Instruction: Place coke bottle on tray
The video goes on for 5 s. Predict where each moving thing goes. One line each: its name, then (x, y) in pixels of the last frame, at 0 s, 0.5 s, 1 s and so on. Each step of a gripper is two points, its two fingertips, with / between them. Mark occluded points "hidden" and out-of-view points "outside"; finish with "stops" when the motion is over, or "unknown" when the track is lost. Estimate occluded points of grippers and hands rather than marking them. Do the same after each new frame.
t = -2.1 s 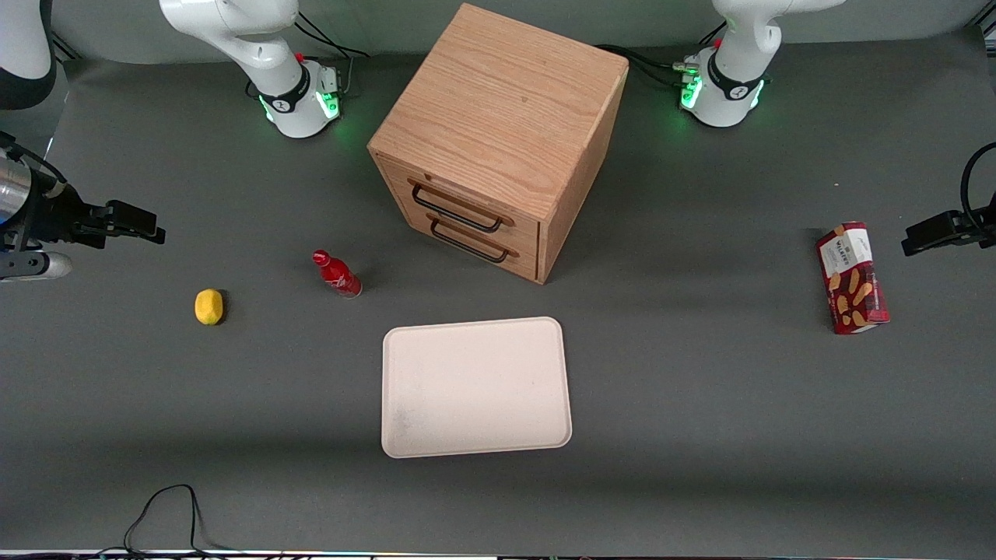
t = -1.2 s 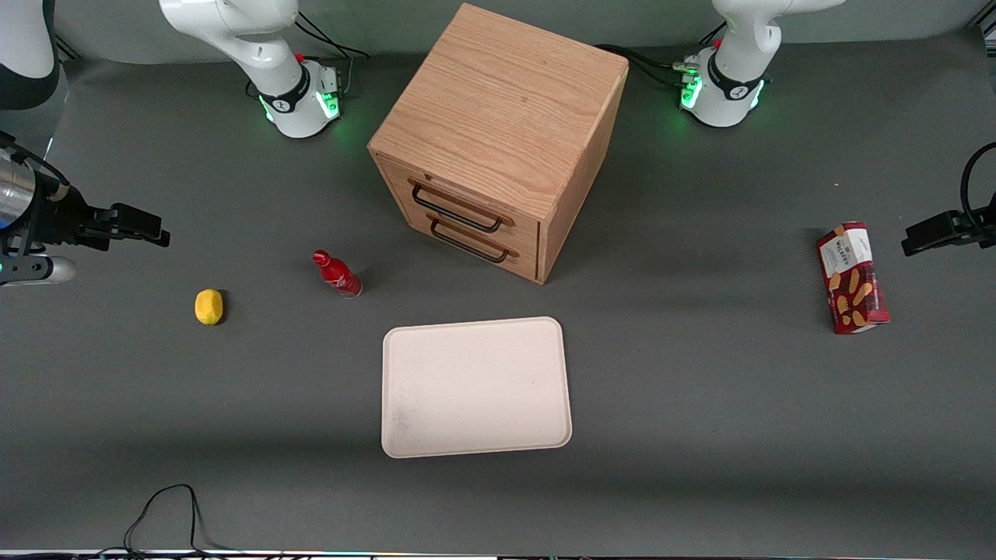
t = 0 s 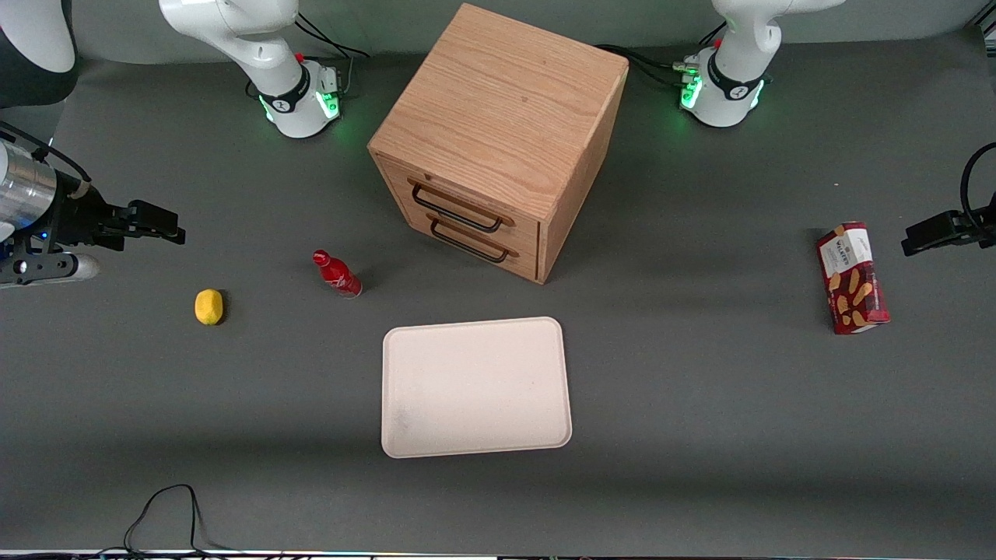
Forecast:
gripper: (126, 245)/(182, 239) (147, 232)/(203, 226) (229, 206)/(287, 202) (230, 183)/(288, 178) (249, 168)/(303, 162) (266, 195)/(317, 190) (284, 234)/(332, 231) (294, 257)/(341, 252) (298, 266)/(342, 260) (308, 265)/(338, 261) (316, 265)/(331, 262)

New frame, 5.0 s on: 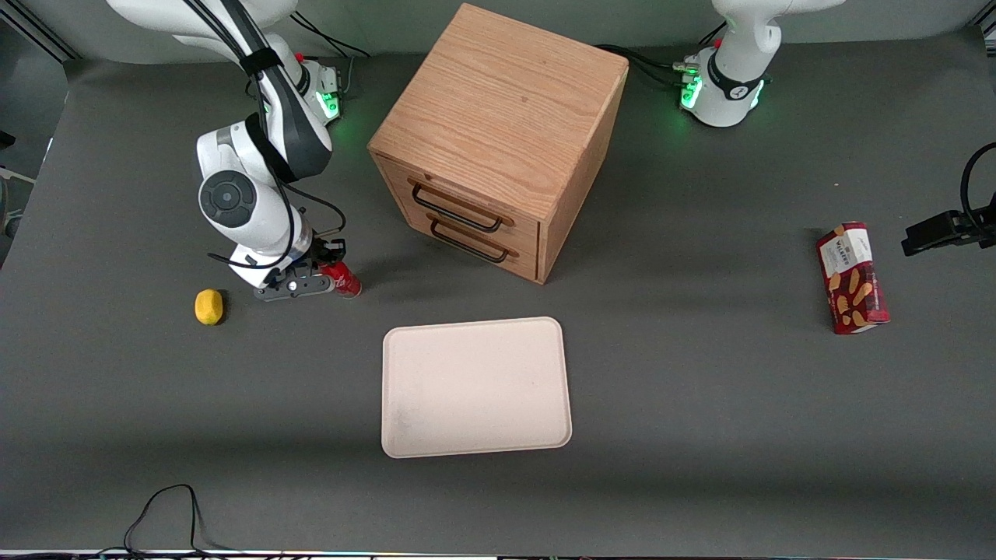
red coke bottle: (338, 274) (301, 252) (264, 230) (259, 239) (316, 309) (380, 380) (397, 406) (400, 416) stops
gripper: (316, 265)/(331, 262) (286, 254)/(302, 253) (233, 219)/(252, 218) (203, 208)/(224, 207) (297, 306)/(315, 304) (352, 367)/(368, 366) (374, 394)/(390, 395) (374, 401)/(390, 402) (370, 401)/(394, 403) (355, 394)/(402, 398) (304, 352)/(355, 356)

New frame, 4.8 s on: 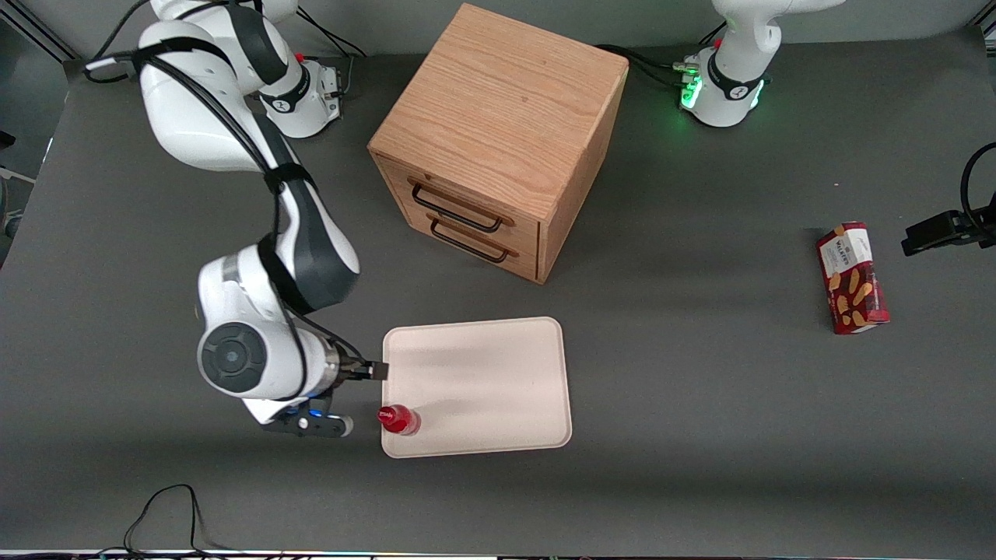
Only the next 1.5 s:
gripper: (327, 366)/(376, 370) (261, 322)/(313, 322) (173, 254)/(227, 250) (144, 235)/(198, 231)

